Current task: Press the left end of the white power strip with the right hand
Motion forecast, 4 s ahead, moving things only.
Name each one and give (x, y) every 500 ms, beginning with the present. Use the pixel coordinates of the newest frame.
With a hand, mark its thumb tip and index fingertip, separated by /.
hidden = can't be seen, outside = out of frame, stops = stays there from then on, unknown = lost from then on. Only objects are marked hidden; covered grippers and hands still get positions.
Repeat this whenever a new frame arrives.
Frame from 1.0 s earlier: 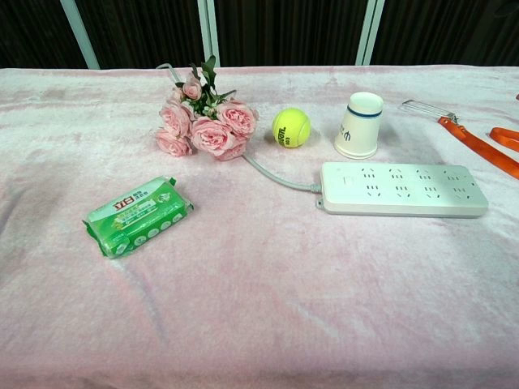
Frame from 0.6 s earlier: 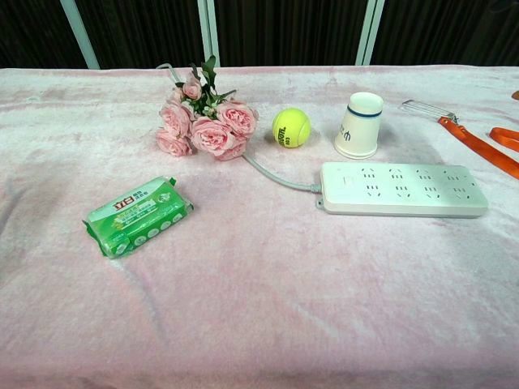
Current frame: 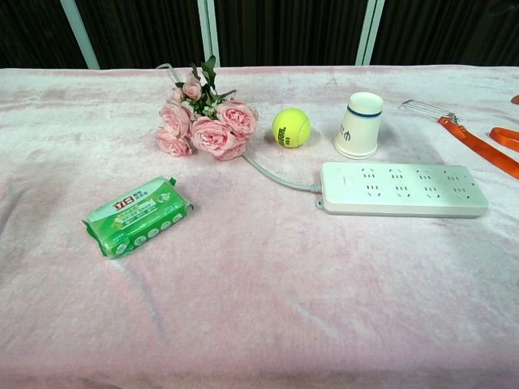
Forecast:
right robot hand: (513, 100)/(489, 12) (516, 137)/(469, 93) (427, 170)/(384, 149) (391, 181)/(353, 168) (387, 188)/(351, 179) (389, 190)/(353, 181) (387, 192)/(351, 183) (390, 158)/(357, 138) outside

